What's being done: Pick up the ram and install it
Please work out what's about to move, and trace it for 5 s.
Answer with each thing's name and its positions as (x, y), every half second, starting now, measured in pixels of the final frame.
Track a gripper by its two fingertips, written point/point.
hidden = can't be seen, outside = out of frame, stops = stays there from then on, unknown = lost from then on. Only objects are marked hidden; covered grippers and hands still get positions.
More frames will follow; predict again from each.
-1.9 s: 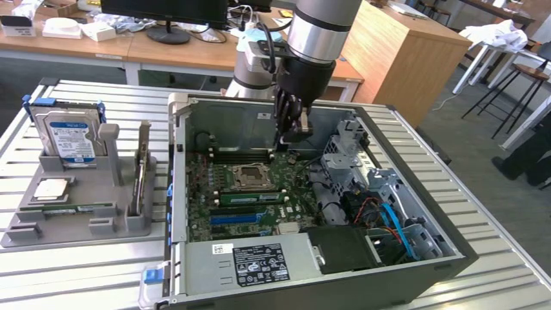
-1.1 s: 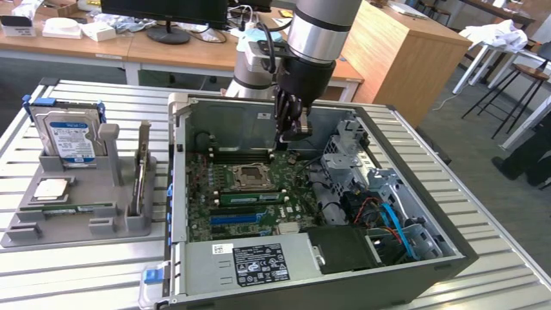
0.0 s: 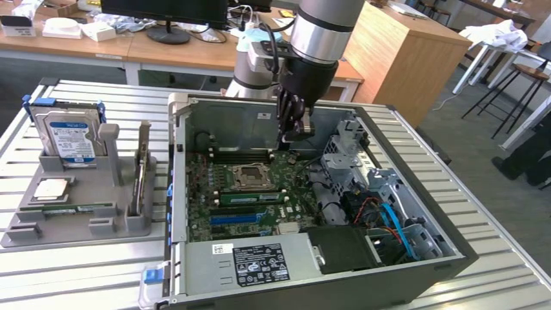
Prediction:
gripper: (281, 148)/(281, 148) (283, 148)/(283, 148) (287, 148)/(287, 148) (291, 148)/(291, 148) (294, 148)/(295, 149) (295, 148)/(295, 149) (295, 149)/(295, 149) (295, 150)/(295, 150) (294, 151)/(294, 152) stops

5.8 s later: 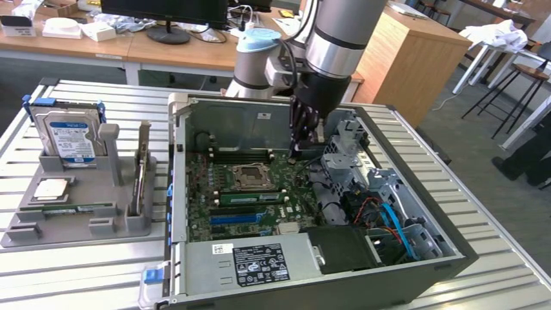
gripper: (293, 156)/(293, 156) (292, 157)/(293, 157) (292, 158)/(292, 158) (292, 158)/(292, 158) (292, 159)/(292, 159) (291, 160)/(291, 160) (290, 163)/(290, 163) (290, 164)/(290, 165) (289, 167)/(289, 167) stops

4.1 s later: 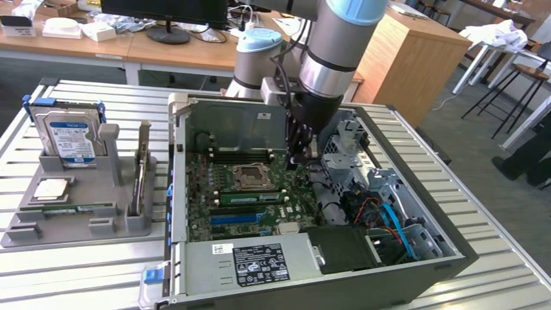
gripper: (289, 167)/(289, 168) (288, 169)/(288, 169) (288, 170)/(288, 171) (287, 172)/(287, 172) (286, 174)/(286, 174) (286, 176)/(286, 176) (285, 178)/(285, 178) (284, 179)/(284, 180) (284, 181)/(284, 181) stops

